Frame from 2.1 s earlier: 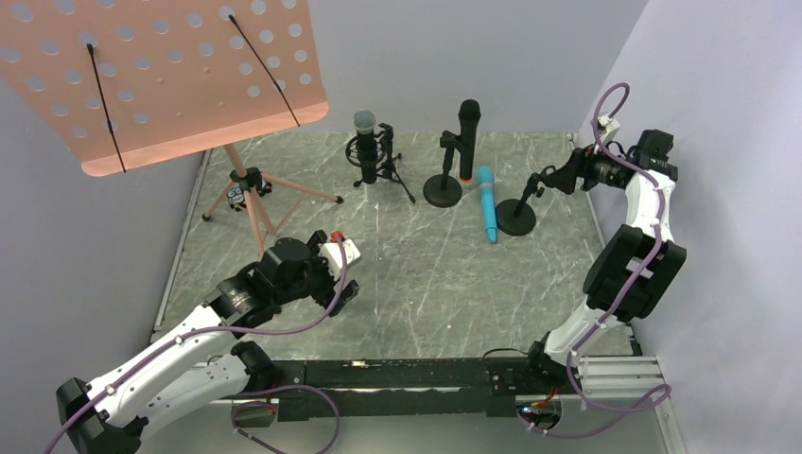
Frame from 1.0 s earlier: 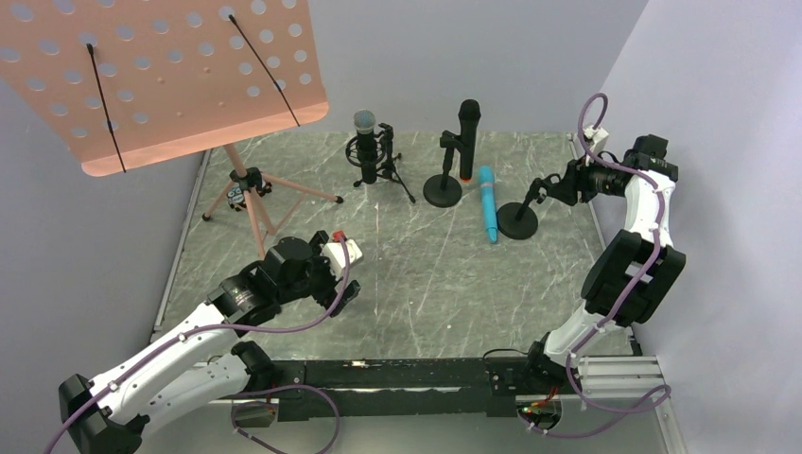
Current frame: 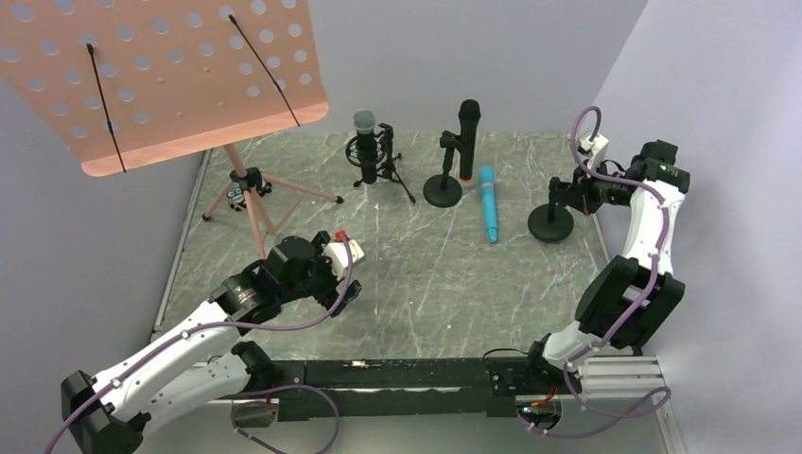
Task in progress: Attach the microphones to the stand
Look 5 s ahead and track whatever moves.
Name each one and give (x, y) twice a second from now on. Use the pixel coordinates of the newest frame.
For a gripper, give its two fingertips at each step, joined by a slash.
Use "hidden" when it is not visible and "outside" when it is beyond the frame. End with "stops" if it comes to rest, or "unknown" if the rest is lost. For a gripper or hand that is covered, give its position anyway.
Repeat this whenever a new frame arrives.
blue handheld microphone: (487, 203) (487, 203) (487, 203) (487, 203) (487, 203) (487, 203) (489, 203) (519, 184) (527, 169) (485, 183) (472, 195)
black round-base microphone stand: (551, 213) (503, 214) (457, 235) (419, 265) stops
robot's left gripper: (336, 261)/(356, 294) (335, 259)/(356, 293) (330, 251)/(354, 286) (332, 250)/(355, 284) (333, 249)/(355, 284) (332, 249)/(355, 284) (333, 251)/(356, 285) (334, 252)/(357, 285) (366, 235)/(386, 262) (430, 202)/(448, 220) (456, 185)/(477, 201)
robot's right gripper: (558, 197)/(558, 197) (527, 196)/(527, 195) (432, 236)/(432, 235) (425, 258)/(423, 248) (466, 233)/(479, 201) (488, 195)/(517, 197) (477, 218)/(498, 217) (508, 217)/(517, 218) (537, 176)/(547, 174) (483, 216)/(485, 208) (475, 222)/(477, 213)

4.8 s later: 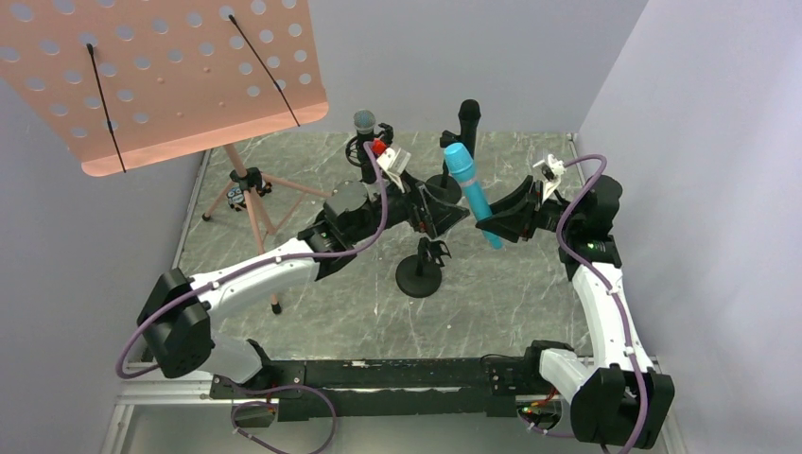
blue handheld microphone: (472, 194) (471, 196) (447, 196) (397, 185) (398, 191) (401, 193) (414, 195) (424, 192) (431, 200) (433, 206) (437, 215)
robot's left gripper: (447, 193)/(468, 210) (464, 183)/(479, 194) (447, 183)/(454, 189) (400, 173)/(407, 184) (401, 181)/(408, 191) (404, 183)/(411, 193) (417, 185)/(423, 194) (427, 182)/(433, 191) (435, 189)/(441, 198) (436, 198)/(443, 206) (437, 208)/(443, 216)
robot's right gripper: (477, 220)/(479, 211) (474, 223)/(476, 214) (473, 241)/(477, 210) (476, 237)/(480, 220) (448, 251)/(448, 251) (444, 249)/(445, 248) (451, 247)/(452, 242) (450, 251)/(452, 241) (450, 252)/(452, 241) (451, 253)/(453, 239) (459, 253)/(462, 234)

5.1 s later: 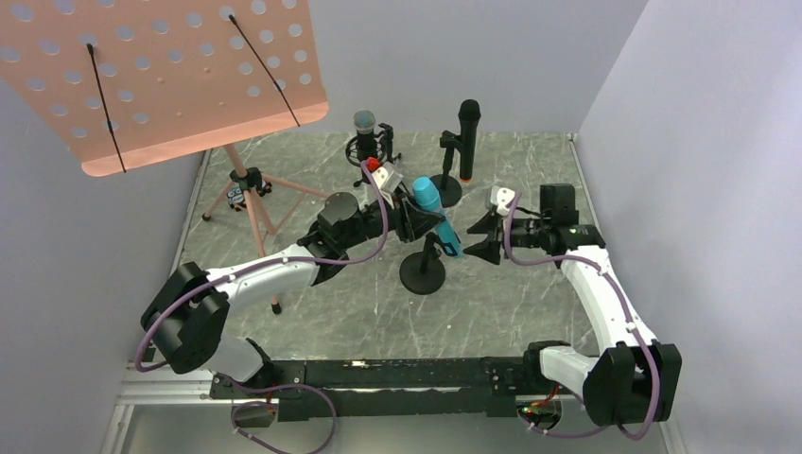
blue handheld microphone: (437, 216) (450, 218) (451, 227) (447, 229) (439, 233) (439, 233) (438, 233) (453, 225) (500, 193) (531, 151) (532, 147)
black round-base microphone stand: (426, 265) (427, 263) (426, 261) (426, 261) (424, 263) (424, 263) (424, 263) (440, 257) (489, 227) (520, 186) (514, 178)
robot's left gripper: (437, 209)/(444, 217) (450, 210)/(456, 218) (452, 221)/(457, 230) (447, 220)/(454, 229) (416, 232)/(434, 251) (357, 231)/(384, 255) (325, 254)/(354, 273) (325, 258)/(354, 275) (321, 255)/(351, 273) (322, 255)/(351, 275) (323, 260)/(351, 280)
robot's right gripper: (464, 249)/(467, 231) (474, 247)/(479, 225) (472, 250)/(478, 223) (468, 254)/(476, 223) (464, 254)/(470, 223) (449, 258)/(455, 227) (433, 259)/(441, 231) (433, 251)/(437, 238) (492, 212)/(501, 202) (520, 153)/(532, 148) (515, 158)/(536, 150)

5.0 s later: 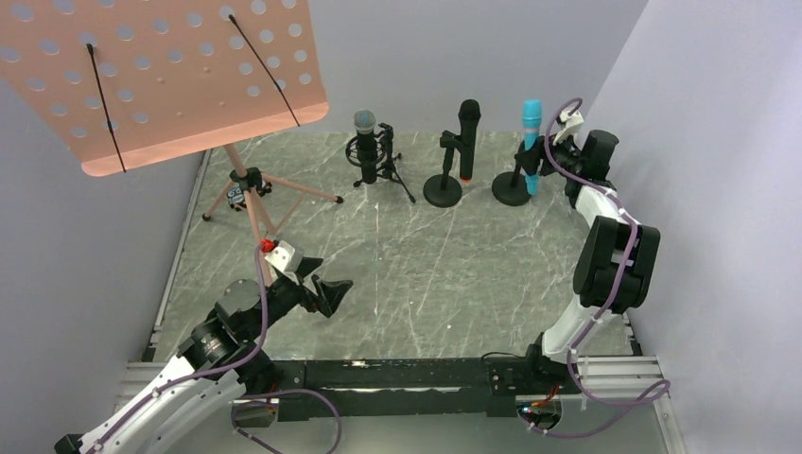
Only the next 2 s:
robot's left gripper: (322, 260)/(351, 280) (327, 256)/(356, 276) (293, 223)/(329, 240) (285, 245)/(320, 265) (267, 240)/(306, 255)
robot's right gripper: (516, 155)/(532, 149) (546, 156)/(578, 146) (554, 186)/(586, 184) (556, 208)/(585, 222) (558, 209)/(589, 224)

